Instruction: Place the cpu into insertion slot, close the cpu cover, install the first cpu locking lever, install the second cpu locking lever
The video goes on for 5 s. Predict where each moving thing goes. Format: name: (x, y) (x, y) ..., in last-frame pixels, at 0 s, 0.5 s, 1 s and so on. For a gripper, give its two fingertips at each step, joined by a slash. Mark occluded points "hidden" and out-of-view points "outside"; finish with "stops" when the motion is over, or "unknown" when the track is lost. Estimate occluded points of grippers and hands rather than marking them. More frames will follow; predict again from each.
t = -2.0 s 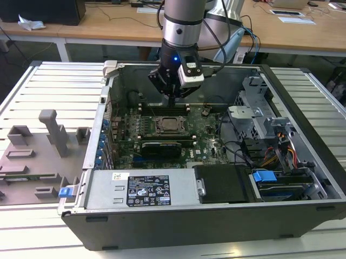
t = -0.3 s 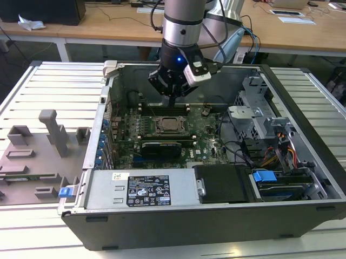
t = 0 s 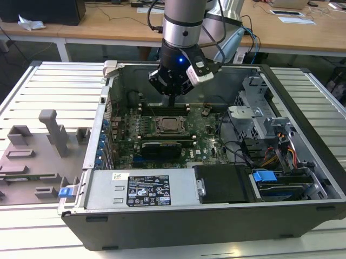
metal CPU locking lever: (152, 110) (152, 110) (152, 110) (152, 110) (152, 110) (152, 110) (155, 110) (158, 110) (162, 111) (166, 111) (167, 112)
gripper: (171, 106)/(171, 106) (164, 106)/(164, 106) (157, 106)/(156, 106) (150, 106)/(150, 106) (146, 107)/(145, 107) (143, 106)/(142, 106) (142, 106)/(142, 106) (142, 104)/(142, 104) (149, 103)/(149, 103) (159, 103)/(158, 103) (159, 104)/(159, 104)

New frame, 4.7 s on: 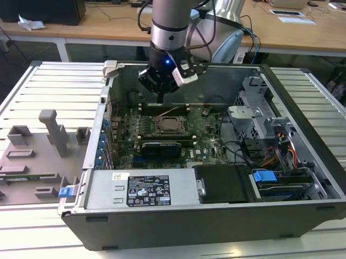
gripper: (159, 103)/(159, 103) (159, 105)/(159, 105) (159, 109)/(159, 109) (162, 111)/(161, 111) (166, 112)/(165, 112) (169, 113)/(168, 113) (171, 115)/(170, 115) stops

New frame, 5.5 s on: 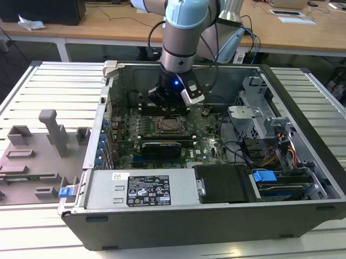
gripper: (167, 117)/(167, 117) (167, 116)/(167, 116) (169, 116)/(168, 116) (171, 116)/(171, 116) (173, 116)/(173, 116) (174, 116)/(174, 116) (174, 117)/(174, 117) (174, 117)/(174, 117) (172, 117)/(172, 117) (169, 115)/(169, 115) (169, 115)/(168, 115)

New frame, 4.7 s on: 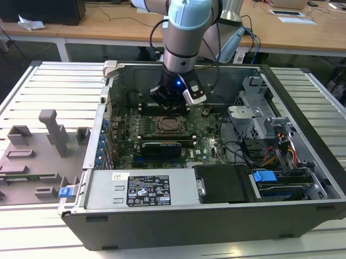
gripper: (168, 115)/(168, 115) (169, 115)/(169, 115) (172, 114)/(172, 114) (174, 114)/(174, 114) (175, 115)/(174, 115) (175, 117)/(175, 117) (175, 116)/(175, 116) (176, 116)/(175, 116) (175, 121)/(175, 121) (175, 125)/(175, 125) (176, 122)/(175, 122)

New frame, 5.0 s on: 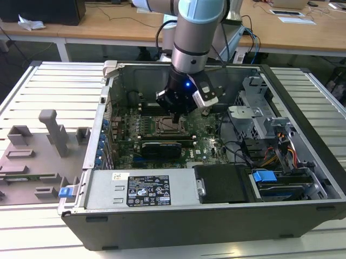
gripper: (176, 122)/(175, 122) (176, 113)/(176, 113) (177, 106)/(177, 106) (177, 104)/(177, 104) (177, 104)/(177, 104) (177, 104)/(177, 104) (177, 106)/(177, 106) (178, 108)/(177, 108) (178, 110)/(177, 110) (178, 111)/(177, 111) (178, 112)/(177, 112)

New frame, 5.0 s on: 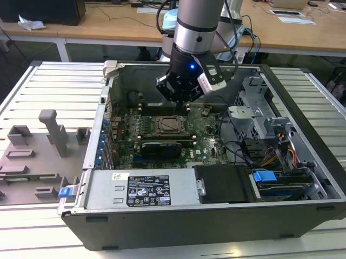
gripper: (178, 112)/(177, 112) (178, 114)/(178, 114) (178, 115)/(178, 115) (178, 116)/(178, 116) (178, 117)/(178, 117) (178, 119)/(178, 119) (178, 122)/(178, 122) (178, 124)/(178, 124) (178, 126)/(177, 126) (177, 127)/(177, 127) (177, 129)/(177, 129)

